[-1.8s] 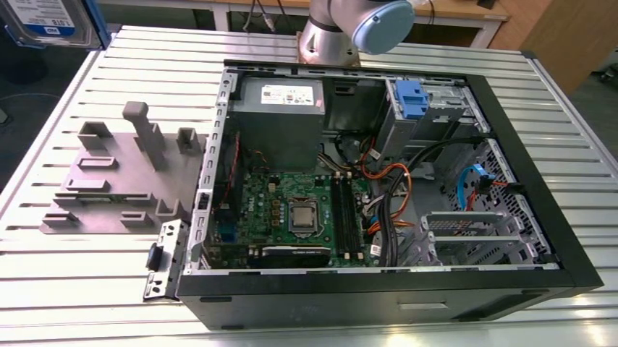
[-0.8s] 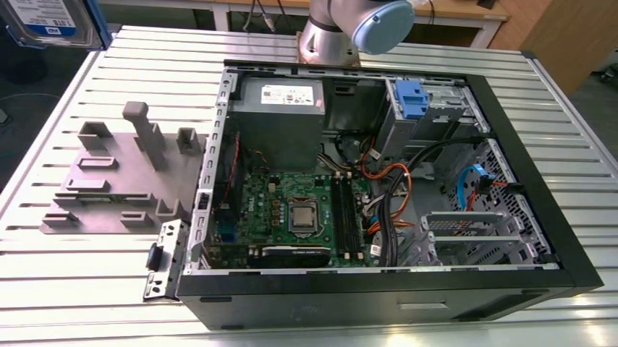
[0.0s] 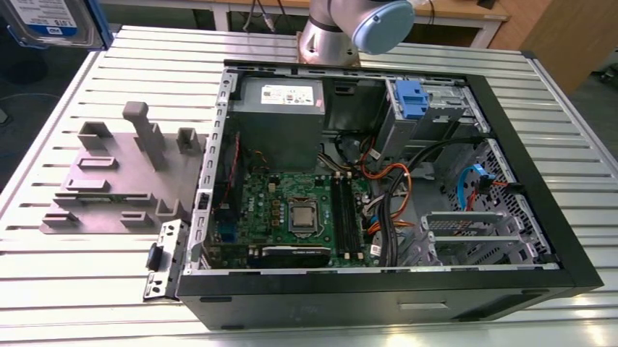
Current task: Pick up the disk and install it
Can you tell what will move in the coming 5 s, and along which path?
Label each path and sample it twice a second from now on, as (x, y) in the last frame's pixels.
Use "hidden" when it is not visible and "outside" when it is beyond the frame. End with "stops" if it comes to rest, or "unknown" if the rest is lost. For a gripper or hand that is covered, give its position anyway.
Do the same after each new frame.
hard disk in blue caddy: (53, 15) (58, 16) (61, 16) (64, 16) (67, 16) (69, 16) (71, 16) (73, 16) (75, 16) stops

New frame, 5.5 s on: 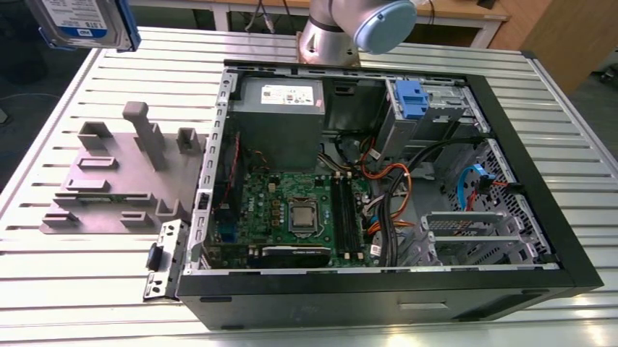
hard disk in blue caddy: (83, 17) (85, 17) (86, 17) (85, 16) (85, 16) (87, 15) (90, 15) (92, 15) (93, 15) stops

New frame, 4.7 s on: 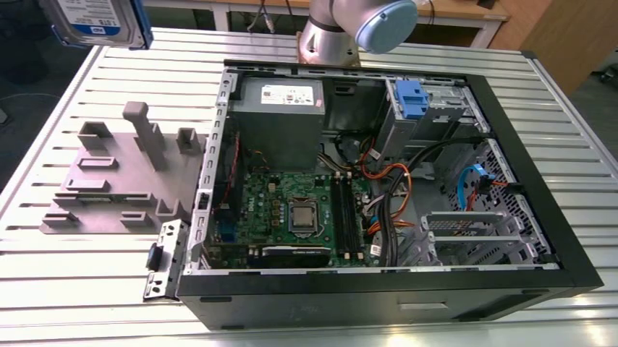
hard disk in blue caddy: (96, 15) (99, 15) (102, 15) (107, 15) (109, 16) (108, 17) (107, 18) (107, 19) (108, 20) stops

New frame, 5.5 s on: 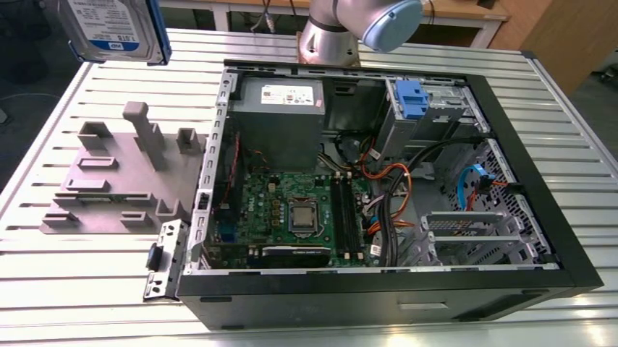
hard disk in blue caddy: (114, 22) (114, 22) (114, 22) (115, 22) (116, 22) (118, 23) (122, 23) (123, 23) (124, 23) stops

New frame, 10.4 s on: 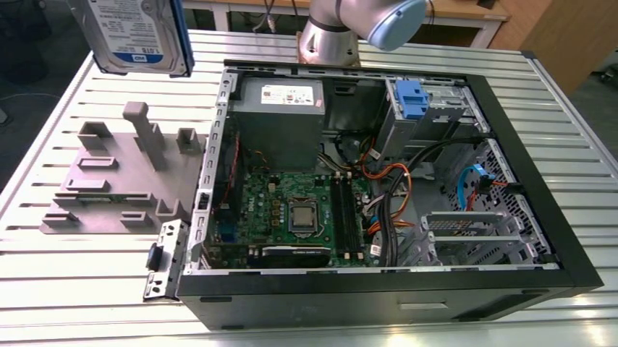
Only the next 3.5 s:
hard disk in blue caddy: (136, 27) (142, 27) (144, 27) (149, 28) (153, 28) (154, 28) (156, 28) (160, 28)

